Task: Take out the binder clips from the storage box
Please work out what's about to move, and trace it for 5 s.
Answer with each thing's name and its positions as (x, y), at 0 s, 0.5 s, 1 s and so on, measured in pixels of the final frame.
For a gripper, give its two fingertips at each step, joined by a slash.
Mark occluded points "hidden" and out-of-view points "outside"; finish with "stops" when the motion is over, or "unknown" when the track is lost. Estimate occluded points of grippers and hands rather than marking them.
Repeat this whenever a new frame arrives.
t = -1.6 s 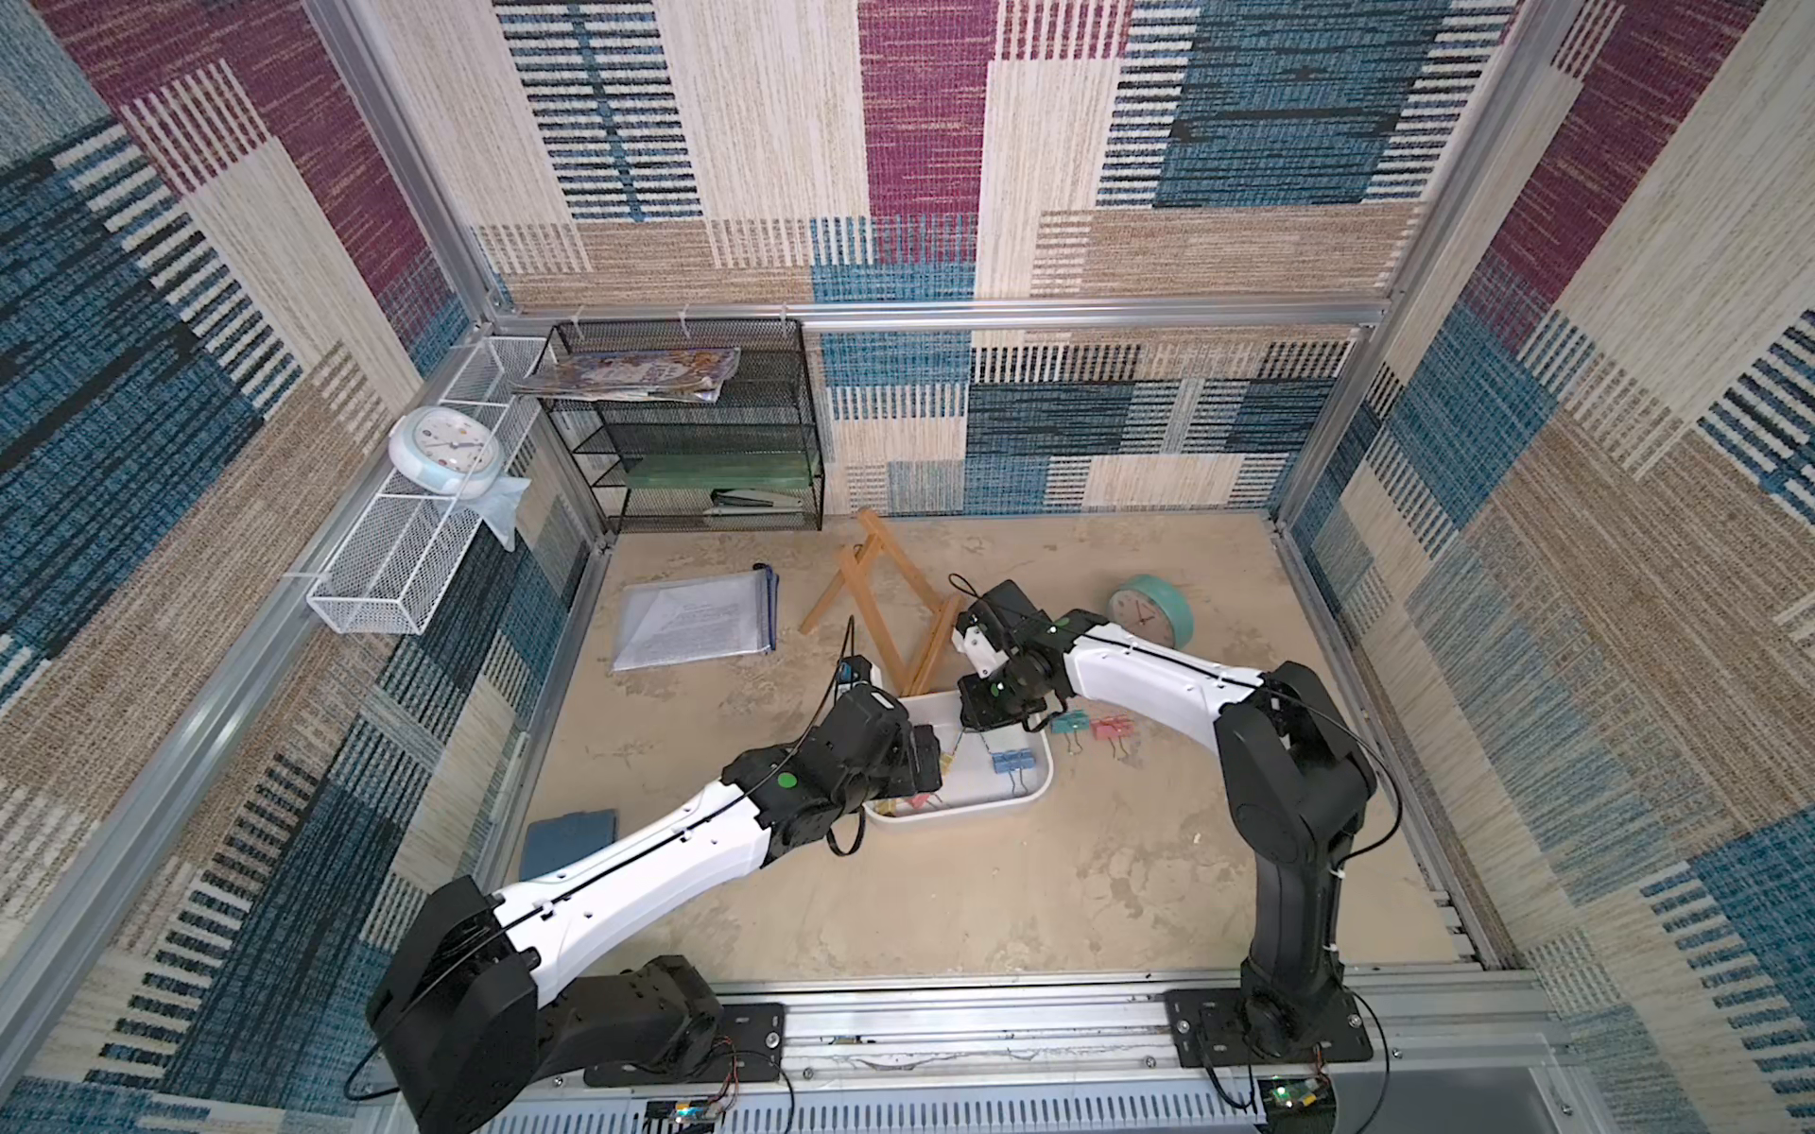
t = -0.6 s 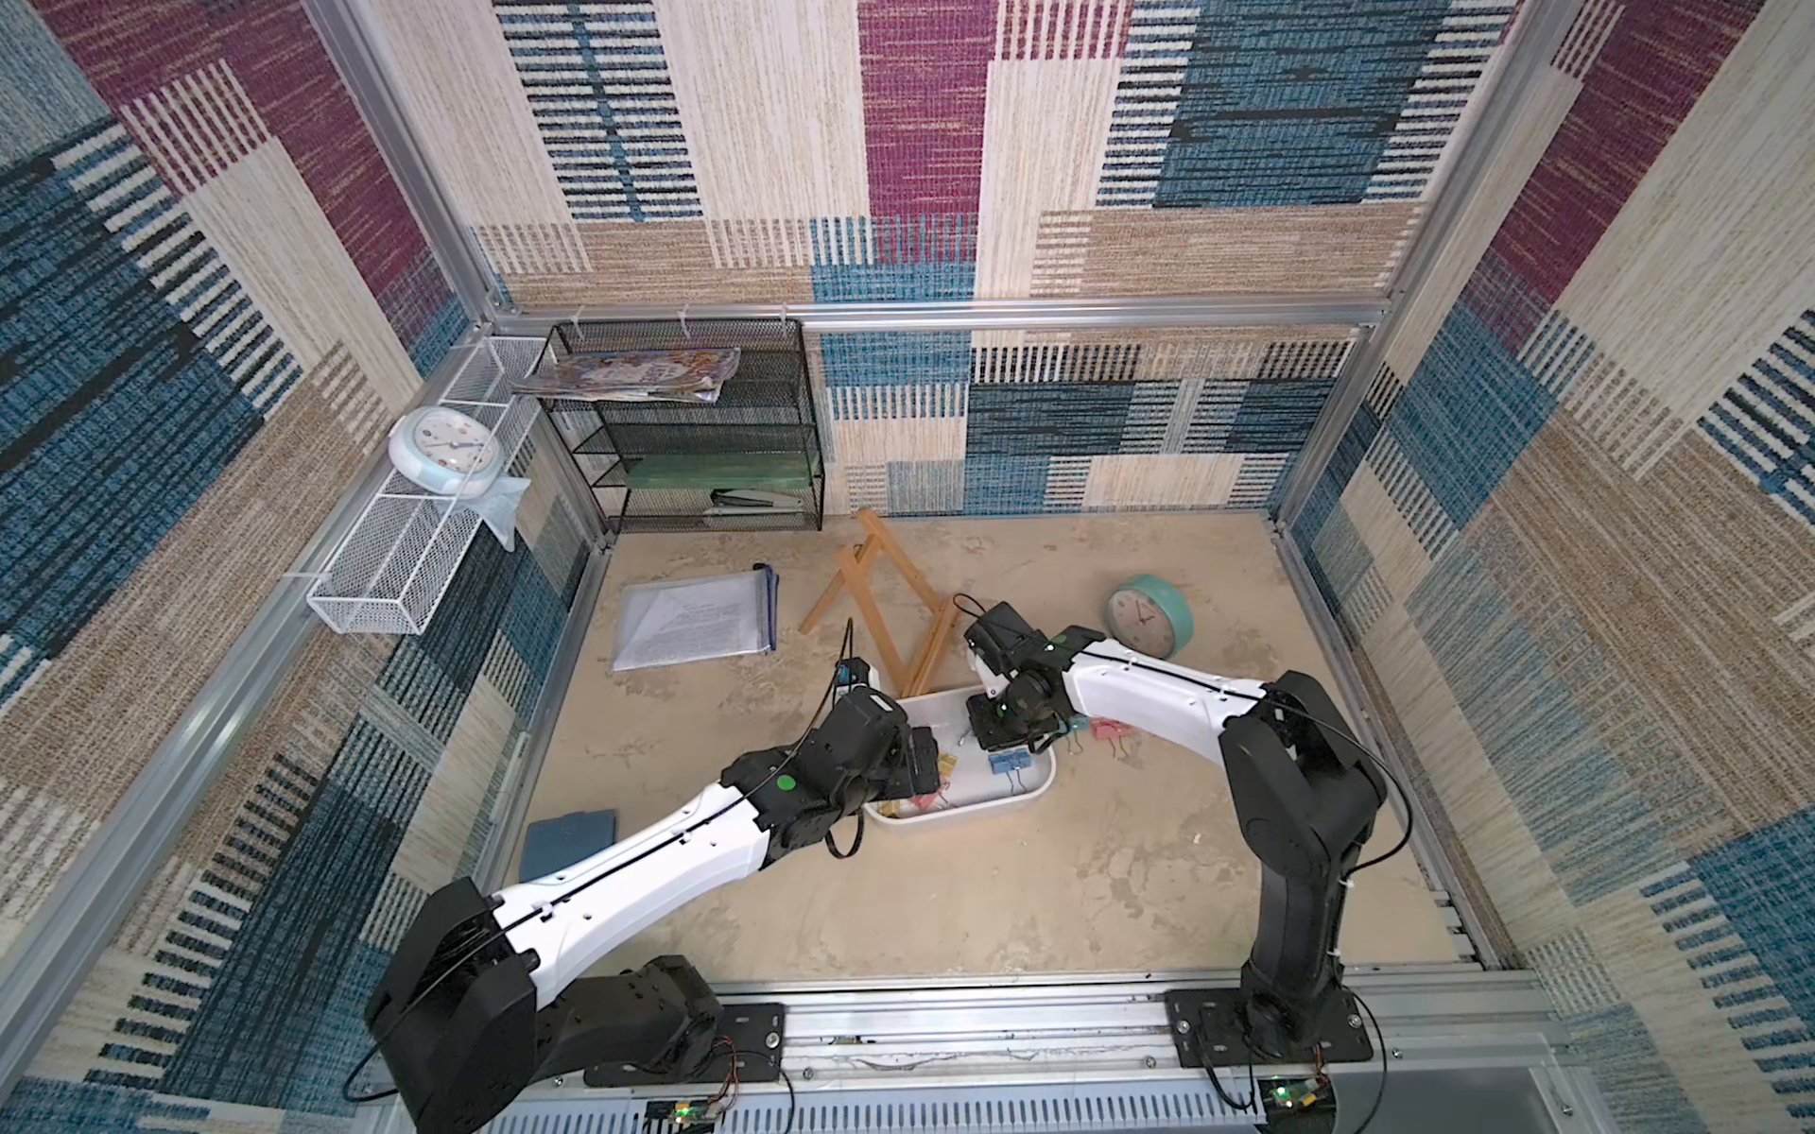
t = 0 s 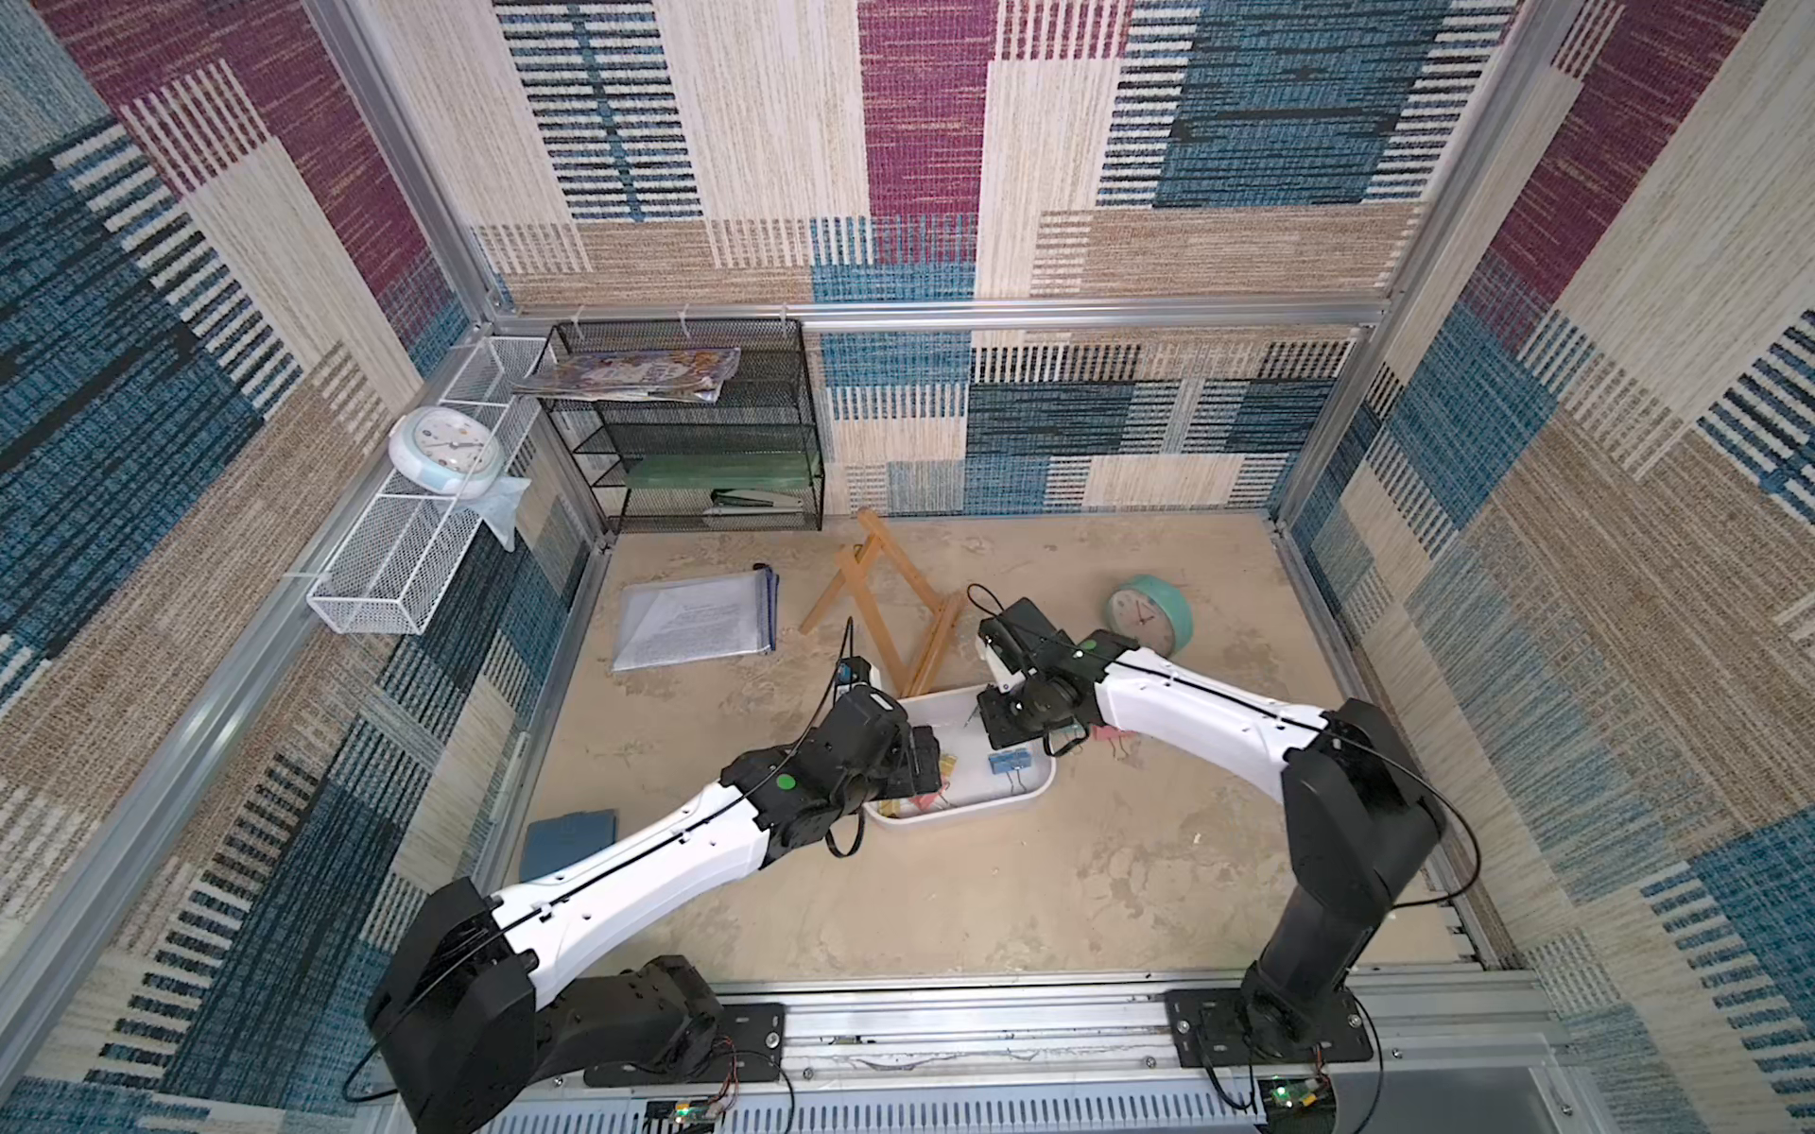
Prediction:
robot's left gripper: (865, 757)/(938, 748) (915, 740)/(985, 733) (939, 743)/(1008, 738) (943, 744)/(1012, 739) (944, 746)/(1013, 741) (945, 744)/(1014, 739) (943, 743)/(1012, 738) (942, 741)/(1011, 737) (933, 740)/(1004, 736) (894, 755)/(966, 753) (883, 758)/(956, 755)
robot's right gripper: (996, 726)/(998, 726) (1138, 701)/(1140, 702) (1150, 702)/(1151, 703) (1140, 705)/(1141, 707) (1145, 710)/(1153, 720) (1155, 692)/(1169, 704) (1142, 686)/(1160, 699) (1141, 691)/(1152, 696) (1153, 675)/(1171, 680) (1037, 700)/(1050, 697) (999, 757)/(1019, 750)

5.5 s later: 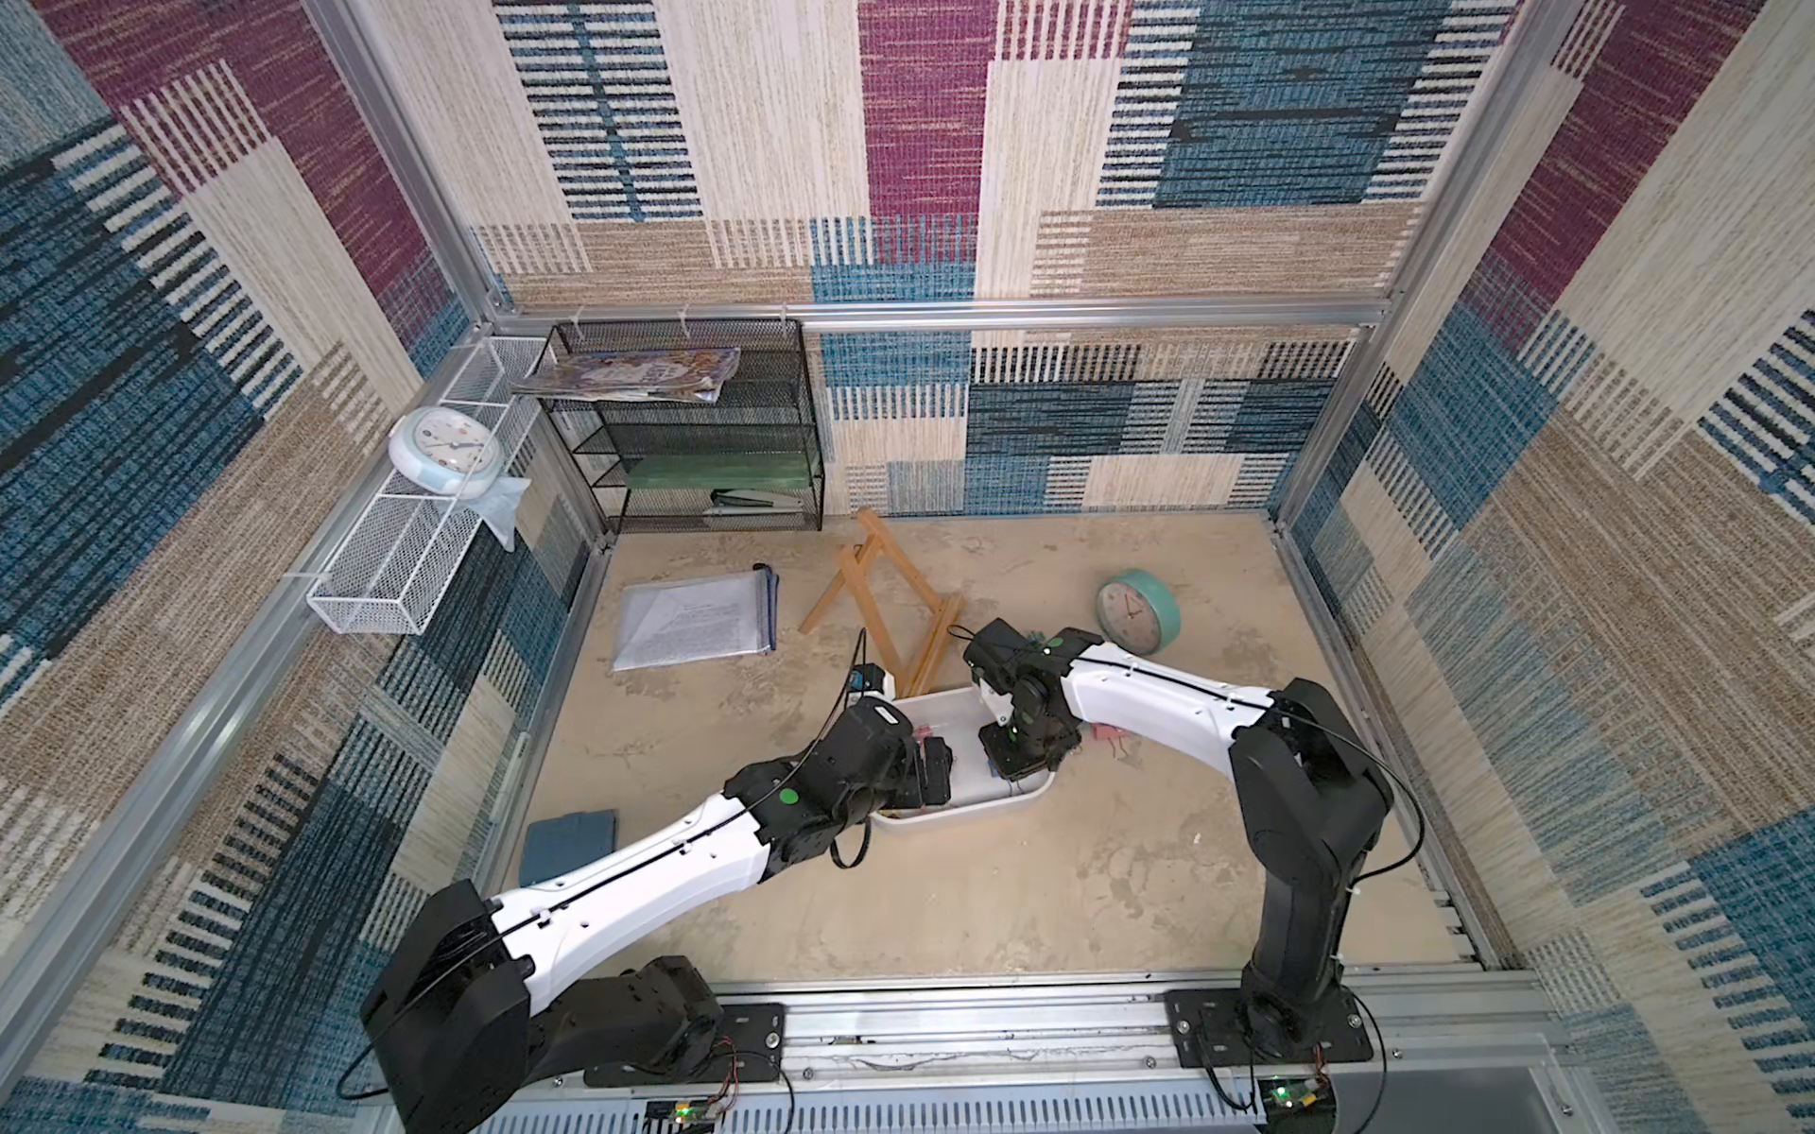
blue binder clip: hidden hidden (1015, 717) (1065, 717) (1120, 730) (1148, 750) (1155, 757) (1156, 763) stops
robot's left gripper: (878, 759)/(950, 756) (878, 756)/(952, 753) (878, 756)/(951, 753) (897, 753)/(969, 750) (955, 761)/(1027, 762) (987, 759)/(1060, 765) (988, 759)/(1062, 765) (988, 759)/(1061, 767) (955, 750)/(1030, 756) (916, 750)/(991, 751) (860, 756)/(916, 749)
robot's right gripper: (1005, 775)/(1022, 767) (1011, 760)/(1015, 757) (1018, 732)/(1020, 731) (1072, 722)/(1074, 722) (1135, 787)/(1137, 789) (1158, 774)/(1158, 776) (1162, 776)/(1163, 778) (1162, 780)/(1170, 793) (1170, 771)/(1184, 787) (1128, 720)/(1142, 729) (1008, 712)/(1025, 713)

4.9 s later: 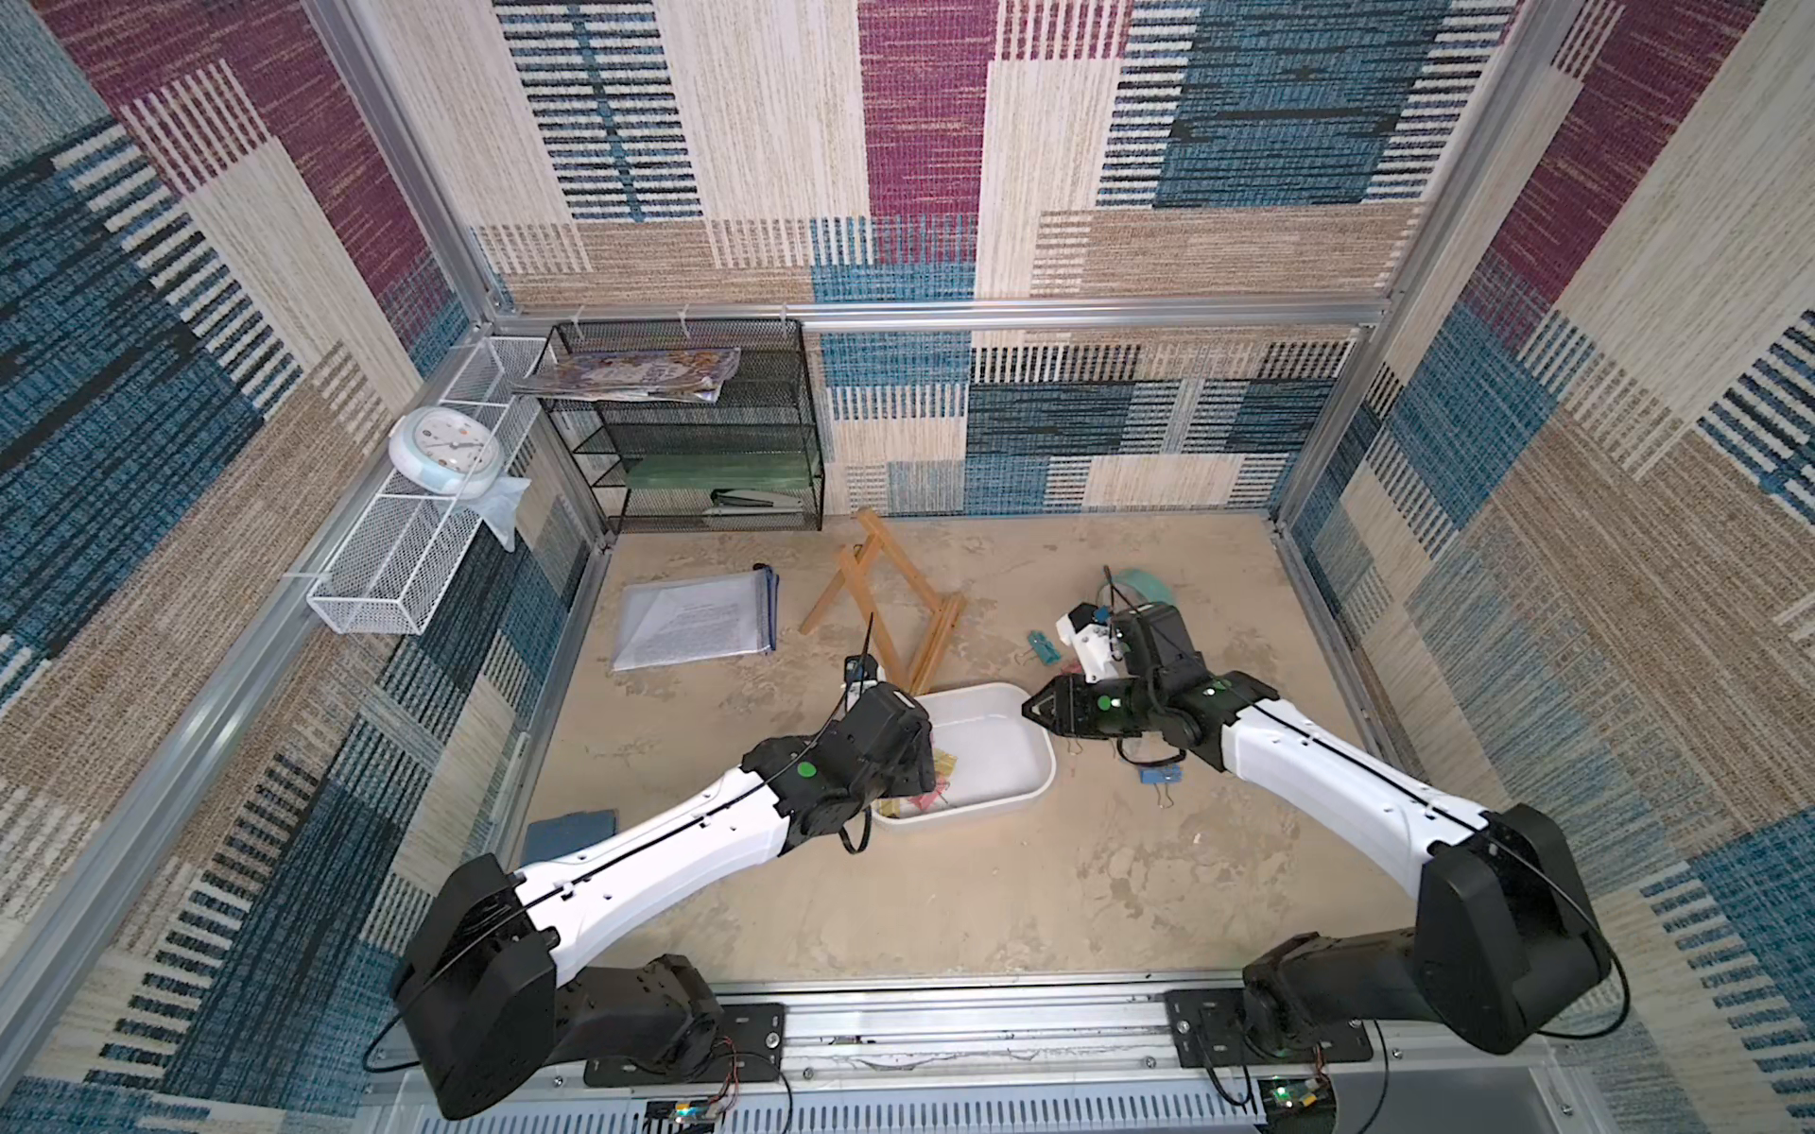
yellow binder clip: hidden (888, 774) (888, 774) (889, 774) (893, 774) hidden hidden hidden hidden hidden (752, 780)
robot's left gripper: (866, 755)/(927, 749) (886, 726)/(916, 723) (884, 738)/(906, 737) (884, 750)/(897, 749) (885, 734)/(888, 735) (873, 715)/(877, 716) (838, 711)/(842, 712) (765, 751)/(769, 751) (755, 767)/(759, 766) (745, 758)/(749, 758) (748, 770)/(762, 769)
robot's right gripper: (1023, 709)/(1040, 711) (969, 726)/(993, 726) (966, 729)/(991, 732) (965, 730)/(990, 733) (963, 726)/(989, 730) (955, 729)/(978, 733) (951, 719)/(972, 722) (956, 687)/(979, 687) (953, 672)/(981, 671) (944, 680)/(973, 680) (951, 695)/(983, 694)

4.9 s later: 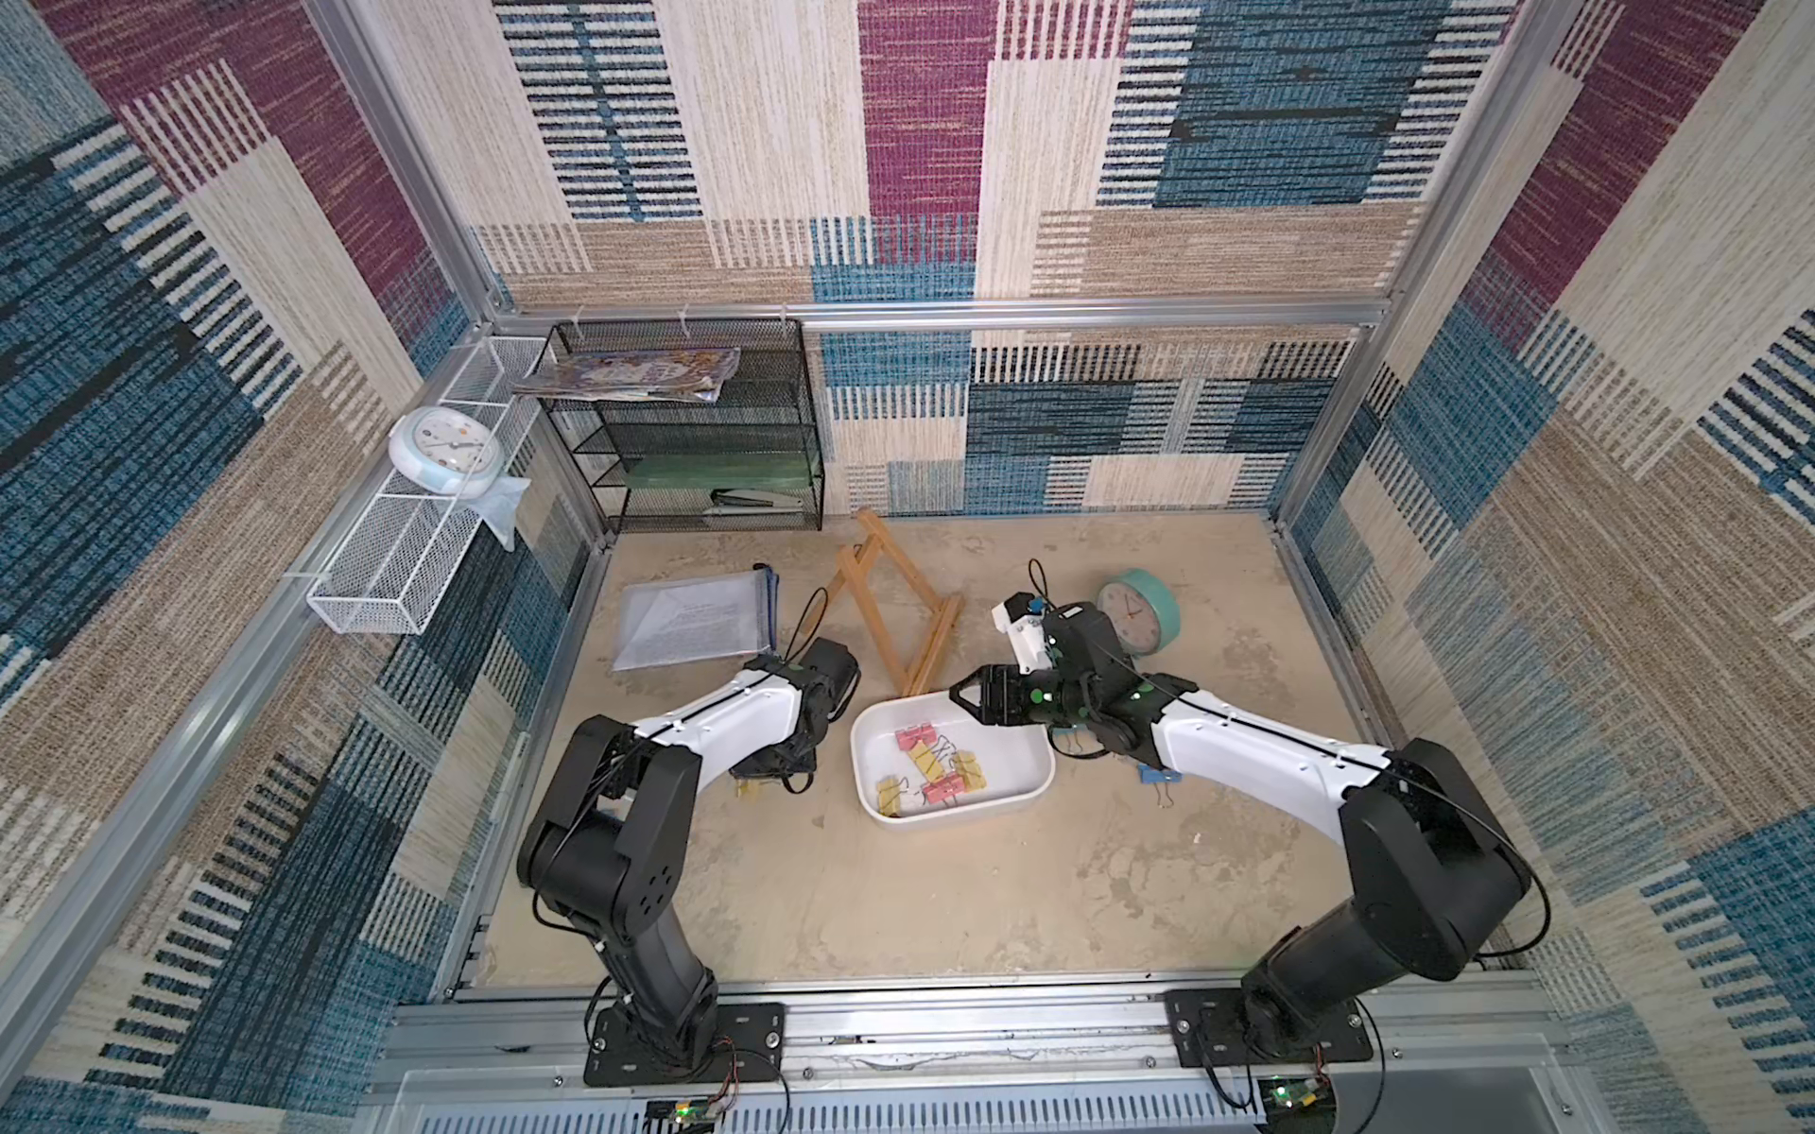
robot's left gripper: (748, 765)/(758, 765) (749, 769)/(780, 766) (748, 768)/(795, 760) (749, 762)/(808, 748) (751, 750)/(820, 731) (817, 753)/(883, 744) (907, 748)/(948, 749) (928, 749)/(962, 747) (927, 751)/(943, 750) stops
robot's right gripper: (950, 693)/(981, 692) (951, 685)/(983, 682) (960, 680)/(994, 676) (976, 677)/(1014, 672) (975, 663)/(1028, 664) (967, 686)/(1015, 689) (983, 700)/(1033, 704) (1008, 698)/(1062, 706) (1007, 703)/(1061, 712) stops

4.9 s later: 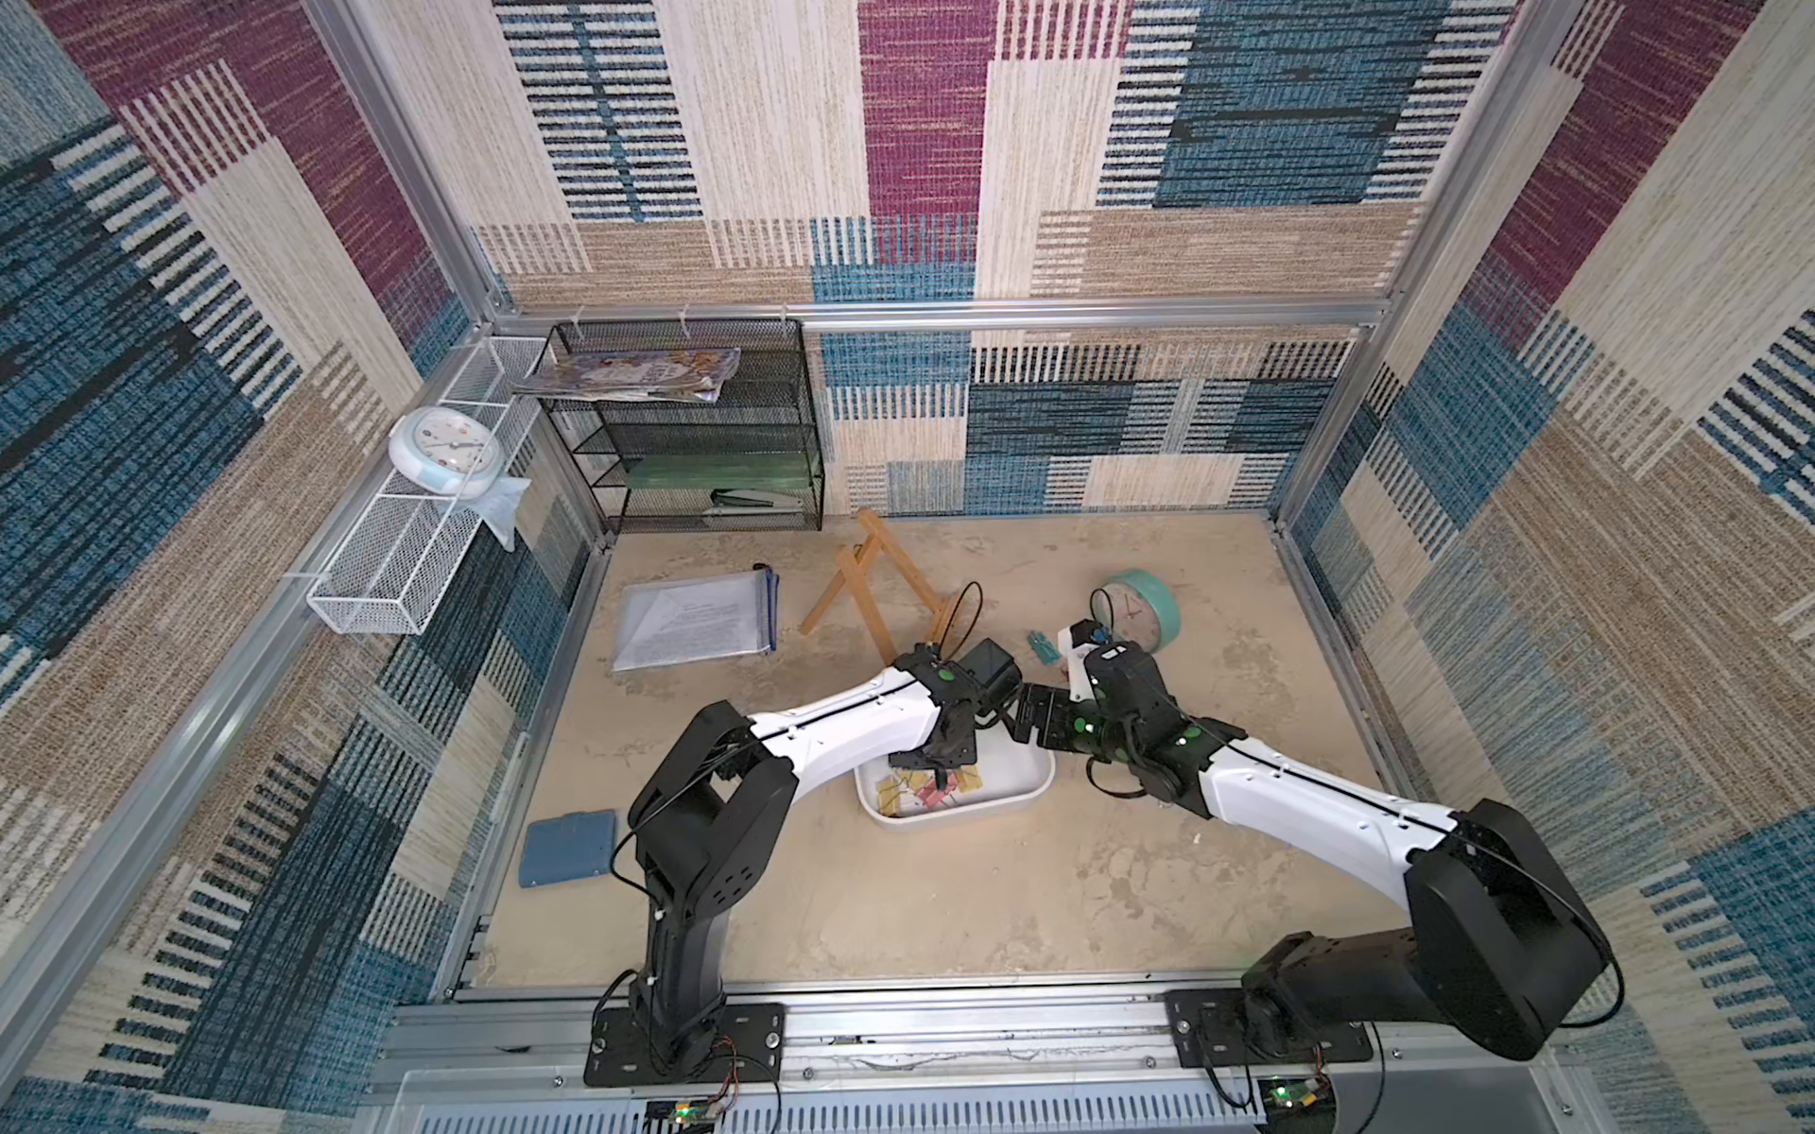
robot's left gripper: (916, 752)/(936, 752) (909, 754)/(927, 754) (906, 751)/(923, 750) (910, 753)/(914, 753) (901, 736)/(905, 736) (843, 724)/(848, 724) (799, 718)/(803, 718) (790, 725)/(794, 725) (786, 727)/(789, 728) (780, 733)/(804, 737) (818, 716)/(862, 713)
robot's right gripper: (996, 704)/(1050, 713) (997, 706)/(1050, 714) (996, 709)/(1049, 717) (996, 709)/(1049, 717) (988, 703)/(1040, 711) (984, 684)/(1032, 689) stops

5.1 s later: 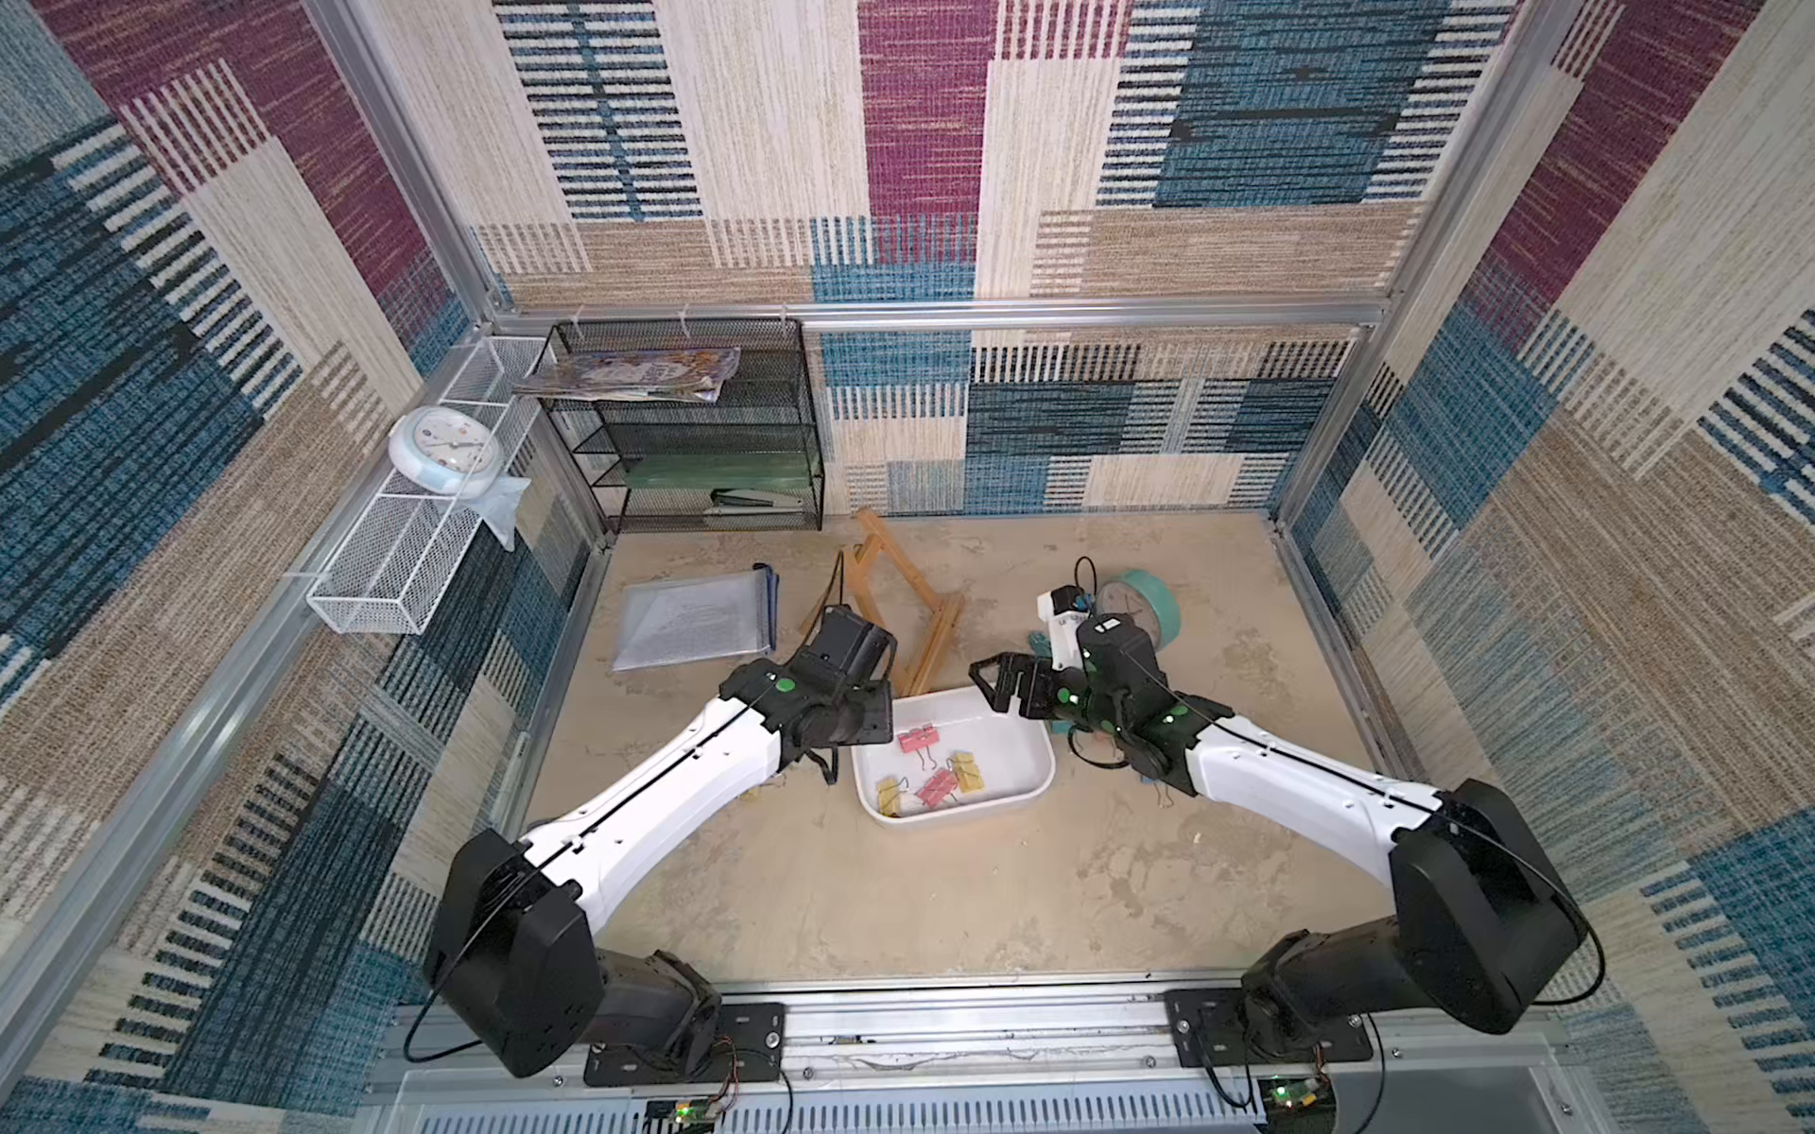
robot's left gripper: (837, 716)/(884, 713) (904, 730)/(956, 730) (927, 734)/(984, 737) (932, 745)/(992, 752) (923, 746)/(978, 758) (908, 732)/(936, 741) (916, 737)/(926, 740) (909, 731)/(913, 732) (854, 743)/(858, 743) (775, 820)/(780, 819) (766, 839)/(771, 839)
robot's right gripper: (972, 670)/(1025, 674) (989, 669)/(1039, 682) (981, 679)/(1028, 686) (981, 689)/(1028, 697) (984, 701)/(1032, 710) (985, 706)/(1033, 716) (987, 710)/(1037, 722) (986, 710)/(1035, 723) (969, 702)/(1017, 711) (931, 706)/(982, 707) (930, 715)/(982, 714)

